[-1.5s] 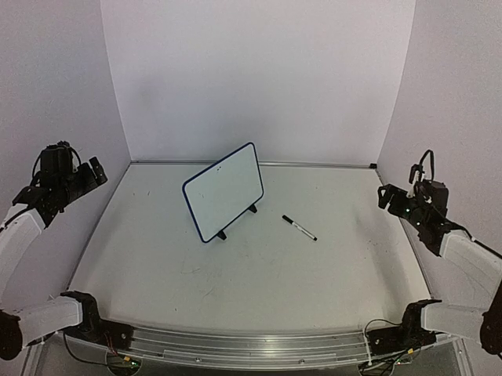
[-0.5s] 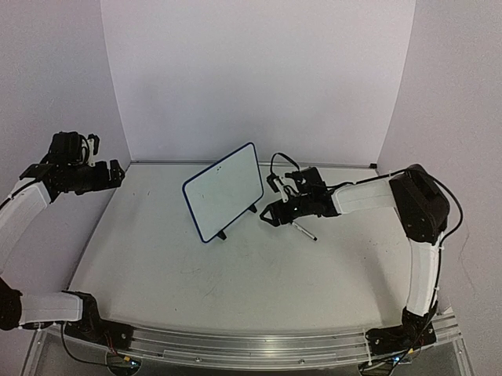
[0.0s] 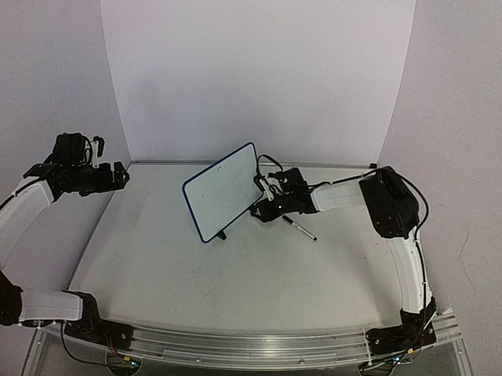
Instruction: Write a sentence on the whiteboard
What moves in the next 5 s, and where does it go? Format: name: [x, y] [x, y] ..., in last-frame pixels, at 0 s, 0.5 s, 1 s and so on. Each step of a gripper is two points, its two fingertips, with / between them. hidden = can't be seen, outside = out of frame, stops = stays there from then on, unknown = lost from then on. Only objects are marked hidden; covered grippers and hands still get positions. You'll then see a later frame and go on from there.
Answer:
blue-framed whiteboard: [224, 193] [223, 191] [222, 190] [222, 189] [229, 190] [235, 191] [242, 200] [243, 211] stops
right gripper: [250, 210]/[253, 215] [249, 209]/[252, 214] [249, 209]/[251, 213] [248, 209]/[251, 212] [253, 213]/[255, 216] [257, 217]/[260, 220] [264, 228]/[267, 230] [264, 240]/[269, 241] [278, 229]/[287, 233] [297, 224]/[306, 228] [309, 224]/[316, 228]

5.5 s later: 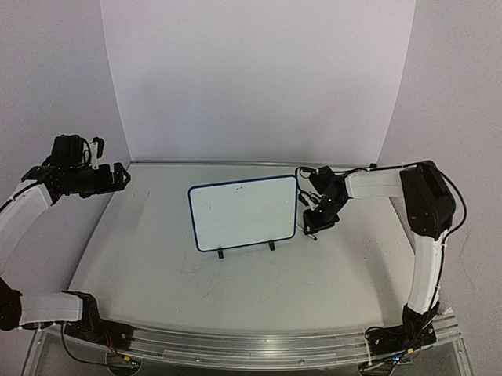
white marker pen: [301, 229] [309, 207] [316, 185] [303, 179] [249, 204] [224, 215] [224, 213] [224, 212] [226, 213] [222, 192] [218, 178]
black marker cap: hidden hidden hidden [293, 162] [232, 189] [203, 201] [204, 200] [202, 200] [203, 200] [196, 186] [192, 175]
left gripper: [131, 179]/[125, 179] [134, 177]/[125, 178] [137, 175]/[126, 176] [149, 174]/[137, 178] [180, 175]/[169, 184] [197, 183]/[189, 192] [204, 195]/[198, 202] [207, 198]/[204, 204] [209, 199]/[207, 203] [201, 184]/[200, 187] [196, 173]/[195, 176]
right gripper: [306, 229]/[305, 234] [312, 208]/[312, 214] [318, 188]/[320, 194] [305, 183]/[307, 188] [256, 208]/[255, 213] [233, 219]/[231, 223] [233, 217]/[231, 221] [231, 215]/[229, 219] [233, 215]/[233, 221] [238, 203]/[262, 207] [225, 189]/[231, 193]

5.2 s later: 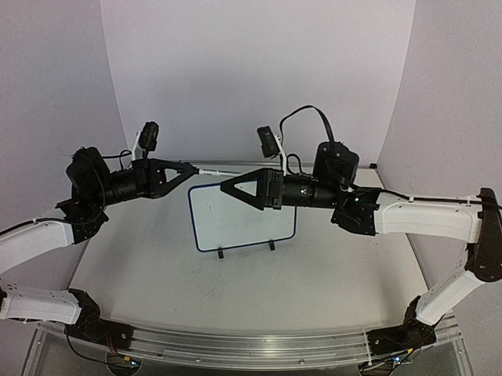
white marker pen: [217, 173] [221, 179] [224, 183] [226, 185] [227, 184] [226, 185] [237, 183] [277, 171] [277, 192] [269, 207] [267, 209]
black marker cap: [191, 171] [194, 176] [198, 180] [200, 181] [201, 180] [200, 182] [194, 181] [175, 174] [174, 239] [173, 272] [174, 276]
left gripper: [195, 169]/[194, 172] [198, 174]/[198, 177] [202, 178]/[201, 181] [204, 179]/[203, 182] [205, 179]/[204, 182] [204, 180]/[204, 183] [199, 180]/[198, 183] [179, 172]/[179, 175] [179, 237]/[177, 241] [181, 268]/[175, 274] [184, 267]/[170, 276]
right gripper: [220, 184]/[221, 188] [217, 185]/[218, 188] [215, 184]/[216, 188] [215, 184]/[216, 187] [216, 181]/[217, 184] [217, 181]/[218, 185] [230, 178]/[230, 182] [274, 166]/[274, 169] [274, 188]/[274, 192] [264, 204]/[264, 207] [261, 206]/[261, 209]

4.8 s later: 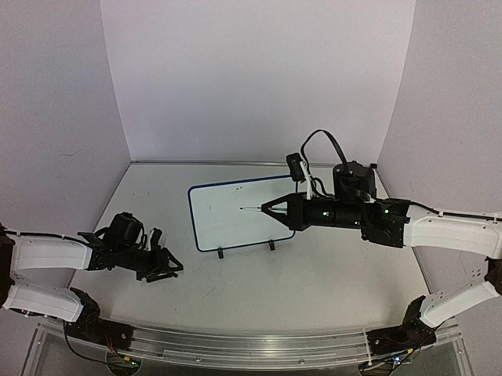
white marker pen: [267, 210] [267, 208] [255, 222] [245, 217] [233, 211] [228, 209] [226, 207] [222, 205] [216, 200] stops
black marker cap: [171, 274] [181, 280] stops
left gripper: [184, 268]/[173, 276] [184, 266]/[164, 277] [188, 201]/[164, 205] [191, 198]/[175, 202] [193, 194]/[187, 198] [194, 194]/[191, 198] [193, 197]/[191, 201] stops
right gripper: [261, 207]/[261, 210] [262, 205]/[262, 208] [249, 219]/[249, 222] [238, 214]/[239, 217] [227, 209]/[227, 212] [222, 206]/[222, 209] [220, 205]/[220, 208] [216, 202]/[216, 205] [211, 197]/[210, 200] stops

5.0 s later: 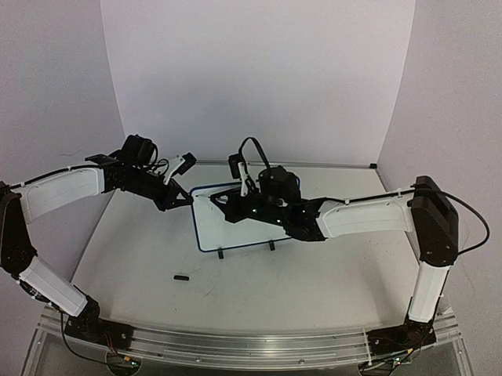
white marker pen: [217, 199] [220, 206] [223, 201] [224, 198] [223, 200] [221, 205] [221, 208] [224, 211] [226, 214] [226, 212] [224, 208]
right gripper: [210, 197]/[210, 200] [214, 205]/[214, 208] [217, 198]/[217, 202] [218, 196]/[218, 199] [217, 198]/[217, 201] [216, 204]/[215, 207] [215, 207]/[215, 210] [218, 210]/[218, 213] [221, 213]/[221, 216] [220, 210]/[220, 213] [219, 206]/[219, 209]

